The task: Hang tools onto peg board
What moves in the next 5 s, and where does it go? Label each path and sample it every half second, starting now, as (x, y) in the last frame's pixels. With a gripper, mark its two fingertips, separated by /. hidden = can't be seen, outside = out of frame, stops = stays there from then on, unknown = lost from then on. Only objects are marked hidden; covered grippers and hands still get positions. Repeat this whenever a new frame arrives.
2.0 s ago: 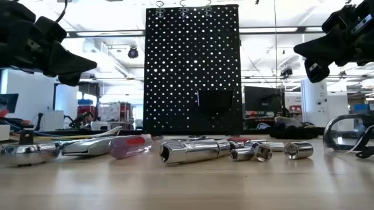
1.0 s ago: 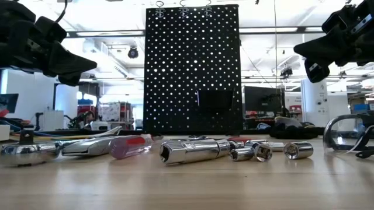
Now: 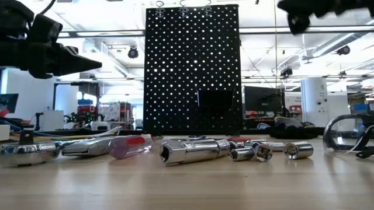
robot's left gripper: (101, 67)/(101, 67) (102, 65)/(102, 65) (102, 44)/(102, 44) (107, 59)/(107, 59) (113, 82)/(113, 82) (113, 82)/(113, 82) (111, 100)/(110, 98) (102, 109)/(100, 108) (109, 121)/(110, 120) (90, 132)/(90, 132) (75, 138)/(84, 123)
robot's right gripper: (276, 3)/(276, 3) (271, 37)/(267, 40) (288, 71)/(283, 74) (277, 71)/(273, 75) (261, 91)/(260, 94) (261, 82)/(259, 87) (250, 95)/(246, 97) (246, 94)/(244, 95) (250, 103)/(248, 104) (245, 98)/(245, 101) (233, 86)/(234, 93)

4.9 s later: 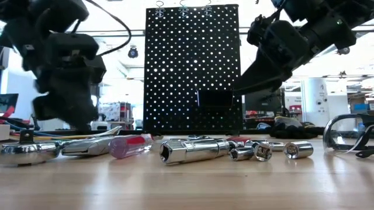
chrome ratchet wrench with black handle: (61, 148) (57, 147) (52, 147) (107, 111) (169, 74) (197, 55) (223, 26) (227, 32) (225, 35) (225, 22) (232, 1)
silver locking pliers: (96, 144) (93, 145) (89, 146) stops
robot's left gripper: (85, 132)/(91, 120) (65, 155)/(77, 150) (66, 165)/(67, 166) (123, 118)/(123, 119) (171, 73)/(170, 75) (200, 54)/(198, 57) (220, 26)/(219, 29) (219, 28)/(217, 32) (205, 12)/(203, 27) (173, 2)/(178, 9) (149, 25)/(155, 26)
robot's right gripper: (234, 87)/(234, 94) (235, 89)/(236, 96) (240, 95)/(241, 101) (239, 84)/(238, 93) (237, 26)/(236, 44) (224, 32)/(225, 50) (208, 16)/(208, 36) (196, 32)/(198, 43) (203, 40)/(204, 41) outside outside

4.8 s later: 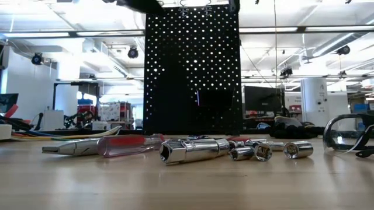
chrome ratchet wrench with black handle: (234, 2) (228, 1) (228, 0) (232, 2) (234, 6) (236, 13) (237, 22) (242, 61) (252, 105) (252, 108) (252, 109)
robot's left gripper: (157, 14)/(163, 15) (140, 42)/(145, 45) (119, 60)/(124, 65) (113, 69)/(118, 74) (115, 66)/(121, 71) (115, 66)/(121, 70) (117, 63)/(123, 67) (117, 63)/(123, 67) (118, 63)/(124, 66) (120, 64)/(126, 68) (123, 71)/(128, 75)
robot's right gripper: outside outside outside outside outside (233, 4)/(234, 6) (232, 1)/(235, 4) (232, 0)/(235, 4) outside (261, 39)/(264, 42) (264, 81)/(268, 83)

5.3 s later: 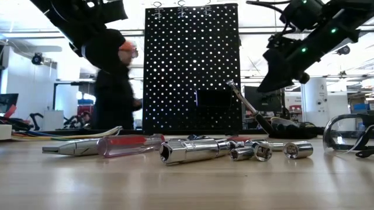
chrome ratchet wrench with black handle: (252, 109) (252, 109) (252, 109) (252, 93) (254, 54) (254, 29) (244, 17) (233, 5) (231, 2) (233, 6) (233, 7)
robot's left gripper: (122, 75)/(127, 78) (122, 78)/(126, 82) (123, 77)/(127, 81) (123, 77)/(127, 81) (131, 65)/(136, 68) (151, 35)/(156, 38) (150, 37)/(156, 39) (147, 43)/(153, 44) (141, 54)/(147, 56) (143, 55)/(151, 56) (209, 33)/(217, 28)
robot's right gripper: (258, 91)/(262, 92) (250, 105)/(253, 102) (240, 107)/(243, 105) (239, 94)/(240, 94) (248, 39)/(248, 40) outside outside outside outside outside outside

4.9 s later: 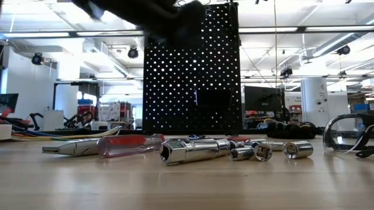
chrome ratchet wrench with black handle: (233, 7) (233, 7) (233, 8) (233, 8) (233, 10) (233, 12) (231, 20) (231, 23) (232, 24) (233, 26) (235, 28)
robot's left gripper: (199, 43)/(208, 41) (227, 39)/(237, 36) (230, 28)/(239, 25) (232, 31)/(240, 28) (236, 31)/(240, 30) (235, 34)/(240, 32) (233, 43)/(238, 41) (233, 45)/(237, 42) (233, 46)/(238, 44) (236, 48)/(241, 46) (238, 49)/(244, 46)
robot's right gripper: outside (227, 0)/(228, 1) (226, 2)/(227, 2) (227, 0)/(228, 1) (229, 1)/(230, 2) outside outside stops

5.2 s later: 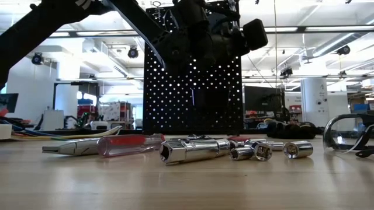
chrome ratchet wrench with black handle: (236, 29) (236, 29) (236, 28) (236, 28) (236, 28) (260, 79) (284, 131) (284, 131) (284, 131) (285, 131) (288, 131)
robot's left gripper: (238, 49)/(244, 46) (238, 50)/(244, 48) (239, 50)/(245, 48) (238, 51)/(245, 49) (238, 58)/(249, 57) (235, 48)/(254, 49) (180, 66)/(192, 67) (166, 61)/(174, 61) (167, 61)/(175, 61) (164, 68)/(170, 69) (166, 64)/(173, 65)
robot's right gripper: outside outside outside outside outside outside (269, 31)/(271, 36) (276, 93)/(277, 92) (278, 124)/(275, 120) (275, 137)/(272, 133) (274, 134)/(273, 133)

